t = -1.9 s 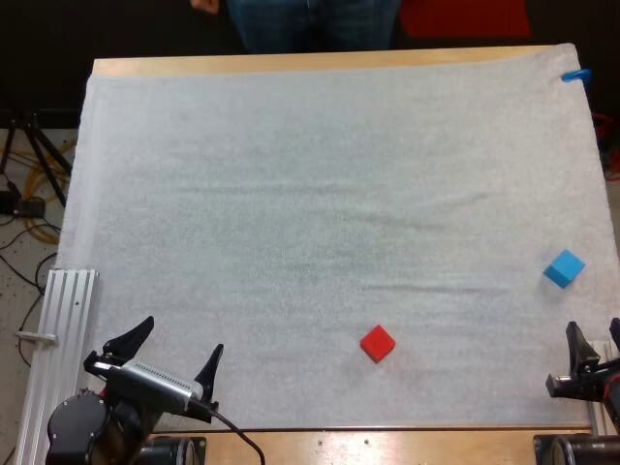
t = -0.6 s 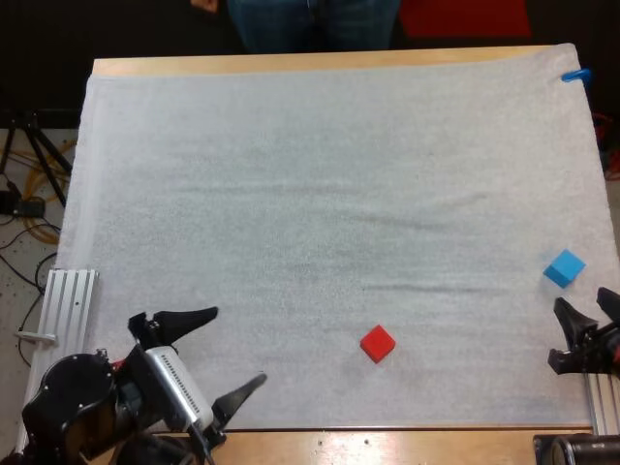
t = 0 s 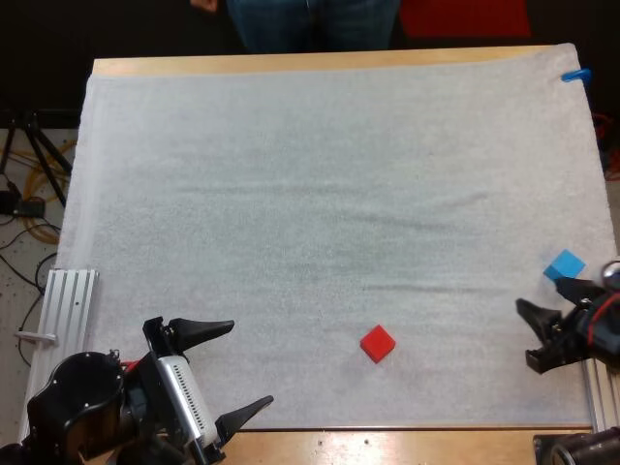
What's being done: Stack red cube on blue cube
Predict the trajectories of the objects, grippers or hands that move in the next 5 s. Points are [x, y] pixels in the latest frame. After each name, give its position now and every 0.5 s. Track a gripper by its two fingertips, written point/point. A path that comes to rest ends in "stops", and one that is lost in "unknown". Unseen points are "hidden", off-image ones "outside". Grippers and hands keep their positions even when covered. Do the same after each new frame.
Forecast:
red cube: [378, 344] [378, 344] [378, 344] [378, 344] hidden hidden hidden hidden hidden [567, 235] [568, 241]
robot's right gripper: [519, 304]/[553, 274] [462, 323]/[491, 274] [403, 339]/[425, 295] [382, 340]/[404, 301] [369, 350]/[390, 311] [370, 353]/[390, 319] [379, 338]/[392, 317] [399, 278]/[416, 257] [482, 230]/[506, 216] [555, 222]/[584, 215] [560, 250]/[589, 247]

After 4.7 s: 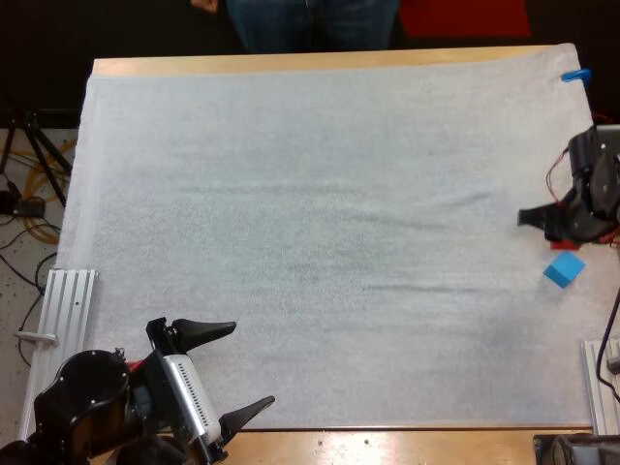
red cube: [567, 235] [569, 245] [570, 256] stops
robot's left gripper: [233, 331]/[268, 397] [233, 331]/[268, 397] [233, 331]/[268, 397] [233, 331]/[268, 397] [233, 331]/[268, 397] [221, 316]/[265, 372] [192, 269]/[251, 304] [117, 261]/[189, 280] [86, 346]/[170, 374] [120, 379]/[193, 407] [130, 332]/[201, 359]
robot's right gripper: [558, 235]/[588, 229] [570, 249]/[600, 248] [567, 258]/[596, 258] [564, 255]/[598, 256] [563, 247]/[609, 249] [552, 235]/[601, 229] [575, 218]/outside [587, 259]/outside [604, 311]/outside [617, 344]/outside [604, 318]/outside

